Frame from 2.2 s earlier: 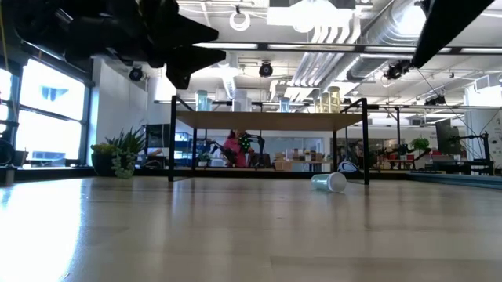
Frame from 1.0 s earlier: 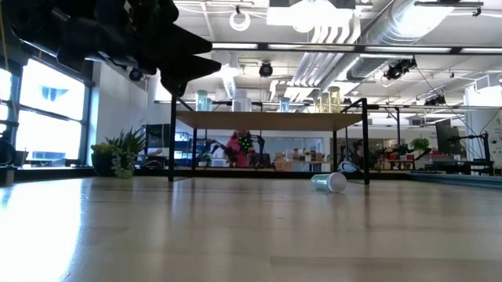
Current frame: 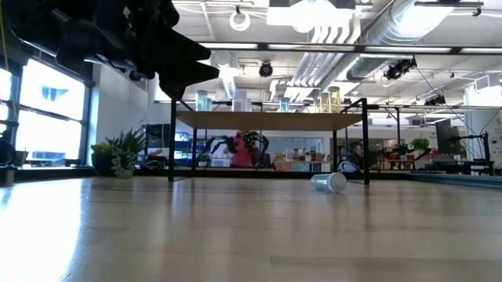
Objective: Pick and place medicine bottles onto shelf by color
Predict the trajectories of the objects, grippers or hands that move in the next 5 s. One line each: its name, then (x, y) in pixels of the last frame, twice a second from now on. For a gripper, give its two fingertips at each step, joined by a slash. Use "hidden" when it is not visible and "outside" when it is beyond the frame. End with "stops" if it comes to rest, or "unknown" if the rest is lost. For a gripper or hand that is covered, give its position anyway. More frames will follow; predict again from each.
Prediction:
white medicine bottle: hidden hidden hidden hidden hidden (308, 111) (293, 100) (266, 81) (240, 62) (229, 69) (233, 87)
robot's left gripper: (218, 73)/(210, 57) (218, 73)/(210, 57) (218, 74)/(210, 58) (217, 76)/(209, 60) (218, 70)/(209, 54) (189, 68)/(180, 53) (175, 89)/(166, 79) (179, 92)/(174, 83) (177, 96)/(171, 87) (178, 95)/(172, 85) (178, 93)/(173, 83)
robot's right gripper: outside outside outside outside outside (363, 110)/(356, 114) (256, 80)/(260, 86) (231, 21)/(237, 30) (230, 24)/(237, 30) (223, 68)/(229, 71) (227, 81)/(233, 84)

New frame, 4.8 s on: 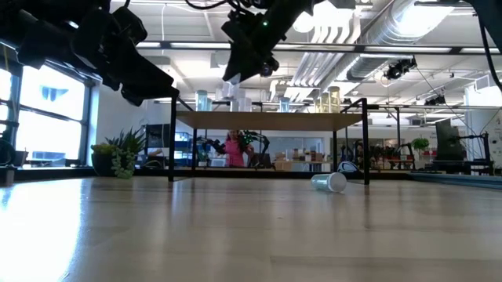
white medicine bottle: (231, 86) (235, 89) (241, 80) (242, 90) (243, 99) stops
robot's right gripper: (225, 80)/(231, 83) (230, 84)/(237, 87) (234, 72)/(240, 75) (236, 79)/(242, 83) (235, 93)/(242, 96) (236, 94)/(245, 97) (234, 81)/(243, 85) (247, 63)/(255, 69) (284, 75)/(287, 81) (384, 115)/(376, 115) (473, 112)/(466, 114)

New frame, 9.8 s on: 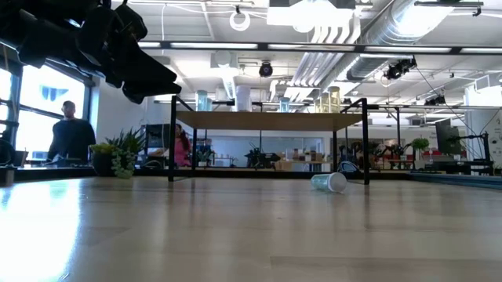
clear bottle of pink pills: hidden hidden hidden hidden hidden (361, 123) (303, 120) (284, 114) (271, 110) (269, 108) (268, 104)
robot's left gripper: (181, 89)/(176, 79) (181, 89)/(176, 79) (181, 89)/(176, 79) (180, 88)/(175, 76) (179, 87)/(172, 73) (193, 81)/(185, 66) (226, 106)/(218, 92) (265, 119)/(257, 104) (271, 120)/(262, 104) (267, 119)/(264, 113) (269, 121)/(266, 115)
robot's right gripper: outside outside outside outside (454, 95)/(452, 100) (352, 105)/(353, 109) (294, 102)/(296, 107) (275, 93)/(277, 99) (269, 90)/(272, 96) (266, 87)/(268, 94) (259, 80)/(265, 94)

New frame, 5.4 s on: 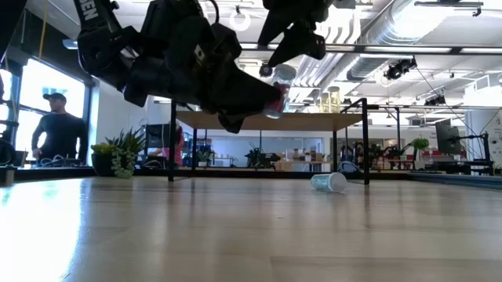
clear bottle of pink pills: (279, 92) (287, 83) (287, 85) (288, 86) (288, 87) (287, 88) (286, 85) (269, 45) (270, 47) (277, 62) (282, 72)
robot's left gripper: (281, 104)/(279, 98) (289, 96)/(288, 90) (290, 98)/(290, 93) (290, 96)/(290, 91) (290, 98)/(290, 93) (290, 99)/(290, 92) (284, 102)/(284, 88) (250, 82)/(250, 67) (213, 26)/(206, 3) (189, 41)/(177, 17) (180, 51)/(164, 24)
robot's right gripper: (262, 46)/(271, 66) (287, 60)/(295, 78) (288, 60)/(296, 78) (289, 63)/(296, 79) (291, 68)/(295, 76) (291, 68)/(295, 76) (290, 70)/(294, 78) (272, 28)/(277, 35) (282, 31)/(287, 34) (281, 67)/(287, 70) (283, 62)/(289, 64)

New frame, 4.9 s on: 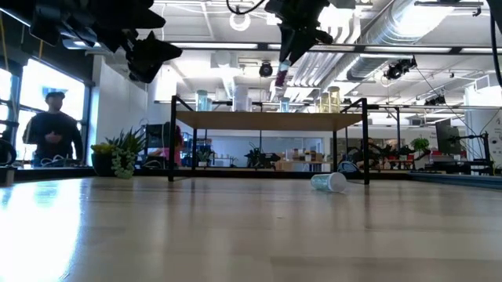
clear bottle of pink pills: (282, 74) (286, 83) (288, 101) stops
robot's left gripper: (181, 52)/(165, 26) (180, 50)/(164, 24) (181, 50)/(164, 25) (180, 52)/(164, 27) (179, 53)/(163, 28) (180, 53)/(163, 28) (179, 53)/(163, 28) (176, 60)/(160, 36) (174, 60)/(156, 35) (174, 74)/(156, 52) (195, 80)/(176, 65)
robot's right gripper: (283, 63)/(288, 66) (286, 72)/(292, 74) (286, 92)/(292, 93) (284, 94)/(289, 96) (285, 95)/(290, 96) (282, 96)/(290, 98) (281, 89)/(290, 90) (283, 69)/(292, 73) (307, 55)/(313, 60) (386, 91)/(388, 90) (419, 82)/(426, 82)

